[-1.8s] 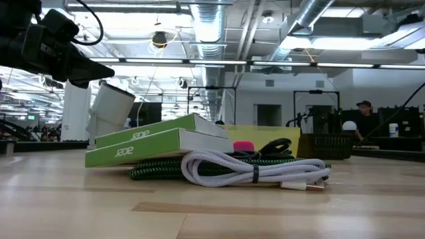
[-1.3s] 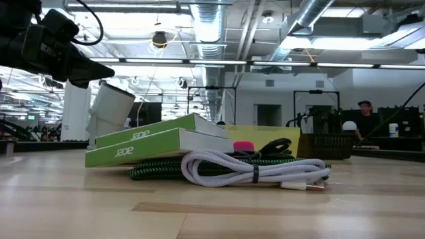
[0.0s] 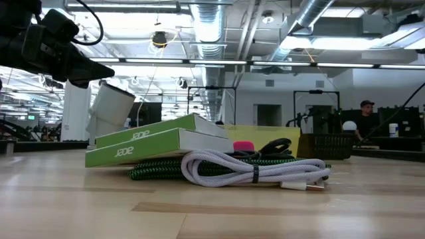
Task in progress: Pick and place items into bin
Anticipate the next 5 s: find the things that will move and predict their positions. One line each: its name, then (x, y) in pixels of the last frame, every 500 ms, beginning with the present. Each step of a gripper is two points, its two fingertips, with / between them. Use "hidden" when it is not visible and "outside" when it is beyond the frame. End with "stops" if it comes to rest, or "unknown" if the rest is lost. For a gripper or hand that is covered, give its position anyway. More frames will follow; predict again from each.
robot's left gripper: (114, 74)/(114, 74) (114, 74)/(114, 74) (114, 74)/(114, 74) (114, 74)/(114, 74) (114, 74)/(114, 74) (114, 74)/(114, 74) (114, 74)/(114, 74) (114, 74)/(114, 74) (114, 74)/(114, 74) (112, 71)/(112, 71) (105, 66)/(105, 66)
robot's right gripper: outside outside outside outside outside outside (300, 15)/(299, 15) (291, 57)/(285, 42) (282, 73)/(275, 46) (257, 90)/(253, 56) (243, 86)/(235, 52)

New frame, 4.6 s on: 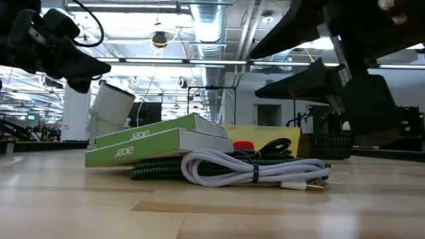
robot's left gripper: (110, 70)/(110, 70) (105, 66)/(105, 66) (105, 66)/(105, 66) (98, 57)/(98, 57) (97, 74)/(97, 74) (104, 105)/(104, 105) (108, 124)/(108, 124) (115, 157)/(115, 157) (118, 156)/(118, 156) (127, 147)/(127, 147) (125, 150)/(125, 150)
robot's right gripper: (254, 93)/(249, 58) (241, 89)/(231, 55) (247, 122)/(229, 90) (248, 126)/(229, 95) (248, 125)/(229, 93) (249, 125)/(230, 93) (249, 125)/(230, 93) (249, 125)/(230, 93) (249, 125)/(230, 93) (249, 125)/(230, 93) (245, 131)/(226, 101)

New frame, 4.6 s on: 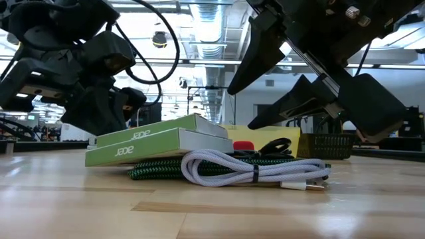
green and white Acer box 1: (161, 135) (161, 135) (161, 135) (160, 135) (157, 135) (156, 135) (156, 135) (156, 135) (156, 134) (155, 131) (154, 124)
robot's right gripper: (249, 125)/(230, 94) (244, 132)/(224, 103) (244, 138)/(222, 108) (242, 153)/(219, 123) (232, 148)/(210, 117) (226, 146)/(205, 116) (220, 146)/(199, 115) (220, 146)/(199, 116) (212, 139)/(197, 117) (206, 131)/(198, 119) (206, 127)/(200, 118)

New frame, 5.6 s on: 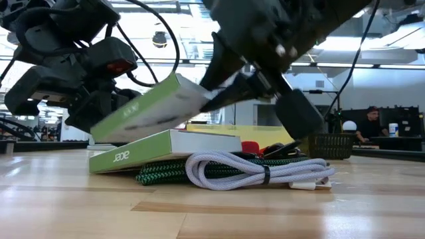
green and white Acer box 1: (153, 112) (153, 83) (161, 51) (166, 24) (165, 29) (164, 34) (163, 33) (162, 35) (162, 39) stops
robot's left gripper: (130, 148)/(130, 148) (135, 108)/(130, 109) (145, 79)/(139, 87) (147, 73)/(143, 82) (153, 61)/(149, 71) (153, 62)/(149, 71) (152, 59)/(150, 68) (152, 56)/(150, 65) (153, 58)/(151, 67) (152, 60)/(151, 65) (152, 61)/(151, 64)
robot's right gripper: (202, 108)/(196, 99) (207, 92)/(202, 83) (214, 51)/(210, 43) (207, 21)/(204, 15) (203, 32)/(201, 26) (200, 39)/(198, 33) (197, 39)/(196, 33) (195, 41)/(194, 36) (195, 45)/(194, 40) stops

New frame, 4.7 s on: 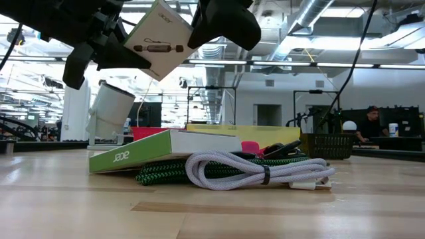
green and white Acer box 1: (161, 40) (161, 39) (162, 37) (163, 35) (161, 43) (167, 59) (161, 94) (159, 82) (157, 69) (153, 79) (150, 101)
robot's left gripper: (152, 61)/(151, 64) (152, 61)/(151, 64) (152, 61)/(151, 64) (152, 61)/(152, 63) (149, 64)/(149, 66) (157, 78)/(158, 79) (150, 109)/(151, 109) (150, 81)/(151, 81) (142, 77)/(142, 77) (144, 79)/(141, 80) (148, 96)/(145, 97)
robot's right gripper: (191, 45)/(191, 40) (191, 41)/(191, 36) (193, 39)/(192, 34) (197, 36)/(195, 30) (209, 42)/(202, 21) (235, 18)/outside (260, 23)/(255, 6) (268, 39)/(263, 23) (286, 47)/(278, 33) stops

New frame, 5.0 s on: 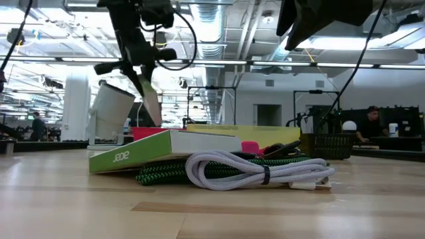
green and white Acer box 1: (150, 101) (153, 104) (149, 104) (150, 104) (151, 104) (155, 112) (162, 124) (168, 133) stops
robot's left gripper: (148, 96)/(145, 97) (156, 97)/(153, 98) (155, 96)/(152, 97) (156, 96)/(152, 97) (155, 96)/(152, 97) (157, 96)/(150, 97) (158, 95)/(149, 97) (160, 95)/(151, 97) (159, 98)/(149, 101) (131, 83)/(116, 78) (47, 6)/outside
robot's right gripper: (288, 48)/(280, 35) (285, 50)/(278, 37) (282, 50)/(276, 37) (282, 50)/(276, 37) (282, 50)/(276, 37) (282, 50)/(276, 37) (281, 50)/(276, 37) (281, 50)/(275, 37) (296, 55)/(288, 46) (300, 31)/(291, 28) (322, 23)/(308, 17)

